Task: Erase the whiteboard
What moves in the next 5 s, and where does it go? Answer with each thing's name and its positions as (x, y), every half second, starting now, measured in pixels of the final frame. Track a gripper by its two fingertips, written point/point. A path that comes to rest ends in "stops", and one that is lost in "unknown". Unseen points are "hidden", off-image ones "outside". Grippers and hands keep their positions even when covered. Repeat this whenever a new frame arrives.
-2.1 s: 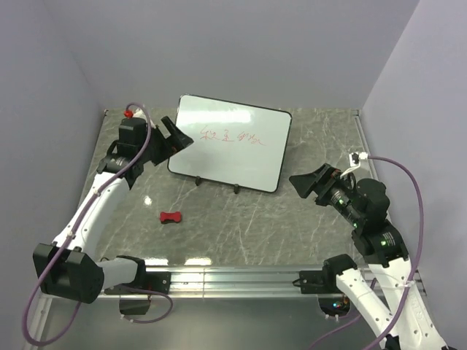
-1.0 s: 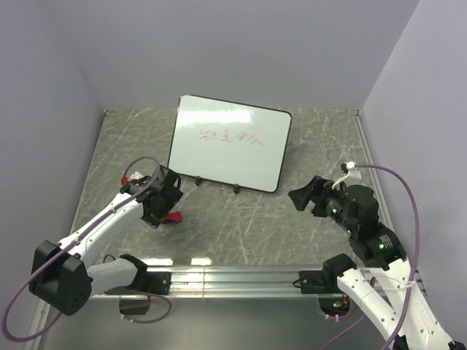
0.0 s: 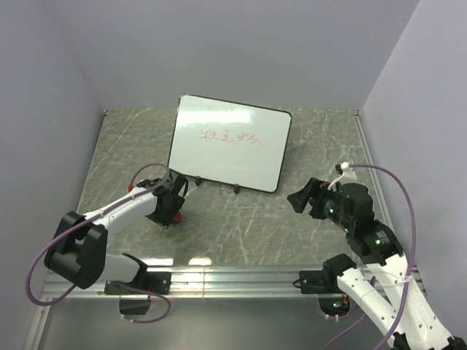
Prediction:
red bone-shaped eraser: (171, 217) (171, 217) (170, 217) hidden (166, 218) (167, 218) (168, 216) (184, 190) (224, 132) (260, 145) (263, 147)
robot's left gripper: (169, 223)/(178, 208) (169, 223)/(176, 212) (166, 225)/(176, 209) (160, 226)/(172, 205) (160, 223)/(172, 204) (161, 220)/(167, 209) (164, 219)/(168, 212) (171, 201)/(171, 201) (226, 128)/(226, 128) (261, 141)/(261, 141) (264, 145)/(264, 145)
robot's right gripper: (289, 196)/(309, 200) (287, 199)/(307, 203) (287, 199)/(307, 203) (287, 200)/(306, 204) (287, 201)/(306, 205) (287, 201)/(306, 205) (287, 203)/(305, 207) (284, 196)/(302, 202) (279, 150)/(296, 158) (284, 130)/(298, 138) (282, 115)/(293, 123)

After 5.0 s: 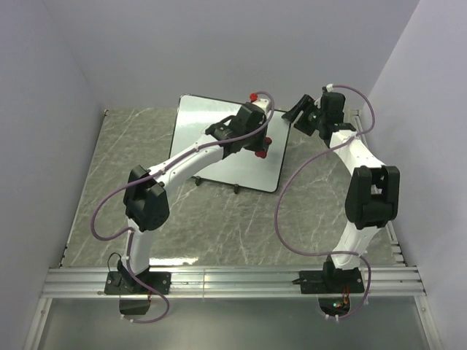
red bone-shaped eraser: (263, 147) (261, 147) (261, 149) (261, 144) (250, 142) (248, 140) (259, 140) (232, 131) (246, 144) (222, 136) (239, 134)
robot's left gripper: (264, 145)/(264, 145) (264, 144)/(264, 144) (264, 147)/(264, 147) (264, 142)/(264, 142) (252, 140)/(252, 140) (243, 137)/(243, 137) (260, 137)/(260, 137) (233, 129)/(233, 129) (245, 143)/(245, 143) (219, 135)/(219, 135) (238, 126)/(238, 126)
robot's right gripper: (283, 117)/(294, 125) (277, 111)/(286, 118) (276, 118)/(281, 123) (277, 122)/(281, 125) (278, 124)/(281, 127) stops

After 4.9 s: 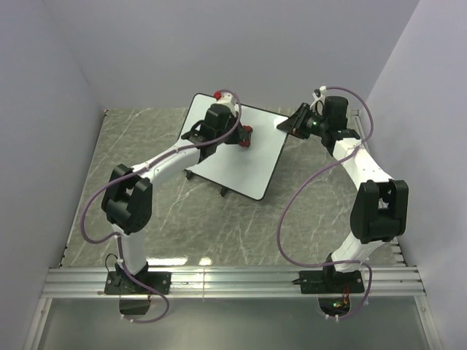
red bone-shaped eraser: (245, 136) (221, 128) (223, 141) (205, 136) (192, 136) (217, 127) (220, 121) (199, 127) (189, 126) (184, 137) (180, 149)
robot's left gripper: (245, 134)/(245, 134) (223, 126)/(223, 126) (226, 141)/(227, 140) (205, 136)/(205, 136) (185, 134)/(186, 134) (218, 123)/(218, 123) (227, 121)/(228, 121) (196, 124)/(196, 124) (194, 125)/(195, 125) (184, 134)/(184, 134) (178, 144)/(178, 144)

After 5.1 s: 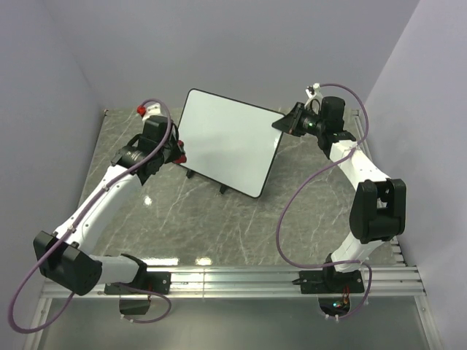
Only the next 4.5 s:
red bone-shaped eraser: (180, 152) (175, 163) (172, 174) (168, 184) (168, 184) (179, 192) (186, 196) stops
black-framed whiteboard: (228, 142) (233, 133) (233, 137) (233, 140) stops
robot's left gripper: (178, 149)/(179, 149) (175, 159)/(175, 159) (171, 170)/(171, 170) (166, 182)/(166, 182) (165, 183)/(165, 183) (182, 191)/(182, 191) (179, 183)/(196, 179) (174, 142)/(197, 136) (160, 123)/(189, 117) (156, 129)/(185, 126)
robot's right gripper: (275, 124)/(276, 125) (278, 118)/(279, 118) (275, 138)/(277, 138) (277, 145)/(279, 145) (277, 152)/(295, 153) (293, 124)/(312, 130) (294, 147)/(313, 153) (294, 157)/(313, 162) (298, 176)/(318, 182) (302, 180)/(322, 187)

